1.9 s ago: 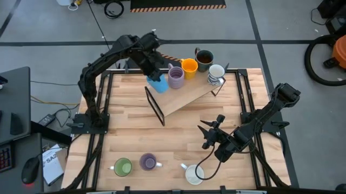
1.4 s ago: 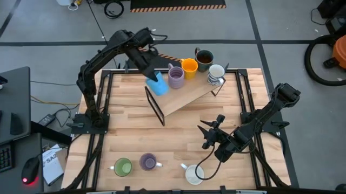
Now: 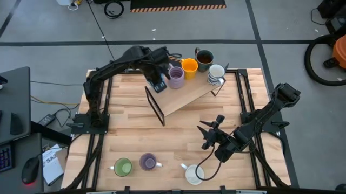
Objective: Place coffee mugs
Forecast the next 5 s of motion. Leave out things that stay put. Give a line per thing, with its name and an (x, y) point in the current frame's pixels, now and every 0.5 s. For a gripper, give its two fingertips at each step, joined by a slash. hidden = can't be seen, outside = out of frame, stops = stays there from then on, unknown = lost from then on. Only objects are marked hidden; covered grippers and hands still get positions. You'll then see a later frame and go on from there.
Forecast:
robot's left gripper: (159, 84)/(159, 84) (161, 87)/(162, 87) (163, 87)/(164, 90) (164, 85)/(166, 88) (166, 86)/(167, 90) (172, 112)/(170, 118) (179, 117)/(177, 122) (177, 125)/(175, 130) (177, 135)/(175, 140) (178, 142)/(176, 147) (180, 155)/(177, 159)
robot's right gripper: (197, 126)/(200, 121) (197, 126)/(199, 121) (197, 126)/(199, 121) (197, 127)/(199, 122) (197, 126)/(199, 121) (196, 128)/(198, 123) (195, 133)/(197, 128) (192, 140)/(193, 134) (195, 144)/(195, 138) (199, 152)/(198, 146) (206, 148)/(207, 143)

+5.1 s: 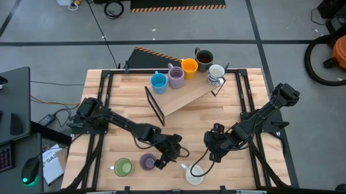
grey-green mug with white interior: (194, 174) (194, 174) (194, 174) (194, 173) (195, 164) (195, 152) (195, 147) (194, 147) (192, 148) stops
robot's left gripper: (179, 158)/(177, 162) (186, 162)/(181, 170) (187, 163)/(183, 171) (187, 164)/(185, 168) (188, 153)/(187, 155) (188, 142)/(187, 145) (186, 135)/(186, 137) (183, 141)/(183, 146) (181, 152)/(179, 158) (183, 157)/(182, 163) (180, 154)/(178, 160)
robot's right gripper: (207, 147)/(208, 142) (206, 148)/(208, 143) (204, 149)/(205, 143) (199, 156)/(200, 151) (199, 159)/(199, 154) (201, 159)/(201, 154) (201, 161)/(201, 155) (199, 159)/(199, 153) (202, 153)/(202, 148) (204, 143)/(205, 138) (206, 148)/(207, 143)

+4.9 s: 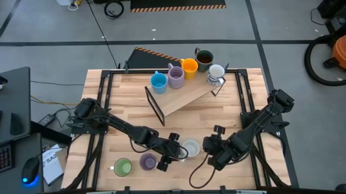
robot's right gripper: (207, 147)/(208, 141) (204, 156)/(205, 151) (202, 149)/(204, 144) (200, 138)/(202, 133) (205, 148)/(207, 143) (199, 152)/(201, 148) (194, 138)/(196, 134) (197, 148)/(199, 143) (193, 160)/(194, 155) (188, 164)/(189, 158) (183, 160)/(185, 156)

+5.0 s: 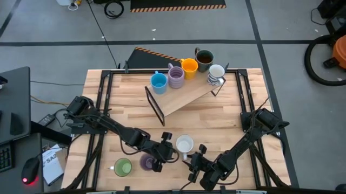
grey-green mug with white interior: (185, 144) (185, 144) (188, 142) (197, 138) (196, 131) (194, 118) (192, 101) (190, 91) (191, 88) stops
robot's left gripper: (176, 154)/(174, 159) (176, 154)/(174, 159) (176, 154)/(174, 159) (175, 152)/(173, 158) (170, 147)/(168, 153) (169, 143)/(167, 149) stops
robot's right gripper: (183, 160)/(185, 156) (182, 160)/(183, 156) (182, 157)/(183, 156) (191, 153)/(191, 152) (191, 147)/(192, 145) (189, 135)/(189, 133) (187, 119)/(187, 117) (185, 106)/(185, 104) (185, 101)/(185, 100) (186, 103)/(187, 98) (190, 101)/(192, 96)

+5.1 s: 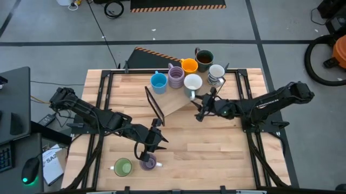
grey-green mug with white interior: (192, 86) (195, 85) (195, 85) (198, 84) (200, 84) (203, 83) (203, 83) (199, 83) stops
robot's right gripper: (190, 101)/(193, 96) (196, 97)/(200, 93) (198, 96)/(201, 93) (200, 93)/(203, 91) (197, 96)/(199, 94) (194, 97)/(197, 93) (194, 99)/(196, 94) (193, 100)/(193, 95) (193, 100)/(193, 95) (194, 101)/(195, 95) (198, 101)/(199, 94)

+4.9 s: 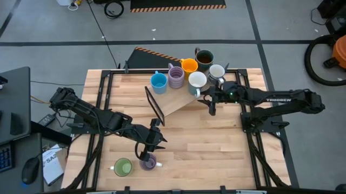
robot's left gripper: (167, 142)/(165, 148) (167, 142)/(165, 148) (167, 142)/(166, 148) (167, 142)/(166, 148) (167, 142)/(166, 148) (167, 142)/(165, 148) (167, 142)/(165, 148) (167, 142)/(165, 148) (167, 142)/(165, 148) (165, 144)/(163, 150) (162, 150)/(160, 155)
robot's right gripper: (197, 100)/(198, 94) (198, 101)/(201, 94) (191, 111)/(194, 104) (190, 103)/(196, 97) (190, 102)/(198, 94) (190, 97)/(199, 89) (192, 100)/(200, 92) (191, 96)/(199, 88) (191, 94)/(199, 86) (191, 102)/(199, 93) (191, 124)/(197, 114)

